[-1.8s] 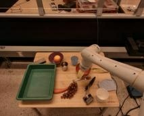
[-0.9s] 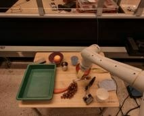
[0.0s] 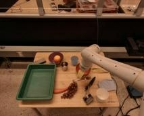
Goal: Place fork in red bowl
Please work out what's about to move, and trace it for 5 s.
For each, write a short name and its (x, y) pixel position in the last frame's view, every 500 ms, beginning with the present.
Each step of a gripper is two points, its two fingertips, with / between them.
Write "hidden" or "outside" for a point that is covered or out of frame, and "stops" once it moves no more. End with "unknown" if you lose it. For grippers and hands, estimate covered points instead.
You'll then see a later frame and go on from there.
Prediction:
robot's right gripper: (84, 67)/(79, 78) (84, 67)/(79, 78) (86, 63)/(79, 73) (91, 59)/(81, 66) (96, 65)/(85, 70) (96, 65)/(85, 70) (96, 67)/(85, 72) (97, 73)/(88, 76) (96, 74)/(88, 75) (93, 75)/(86, 76) (92, 76)/(85, 77)

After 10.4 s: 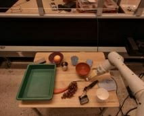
metal fork: (82, 80) (83, 78) (82, 76) (82, 73) (82, 72) (82, 72) (81, 72) (80, 71) (80, 67) (82, 65) (84, 65)
robot's right gripper: (91, 77)/(91, 77) (92, 75)/(91, 75) (91, 70)/(91, 70) (91, 68)/(90, 68) (91, 68)/(90, 68) (92, 69)/(91, 69) (91, 69)/(91, 68) (90, 67)/(90, 66) (89, 62)/(88, 62) (90, 60)/(89, 60) (92, 60)/(91, 60)

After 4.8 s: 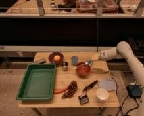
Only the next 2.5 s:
metal fork: (83, 65) (85, 65) (86, 66) (86, 66) (87, 67) (88, 68)
robot's right gripper: (91, 60)/(91, 60) (93, 60)/(93, 60) (95, 61)/(93, 60) stops

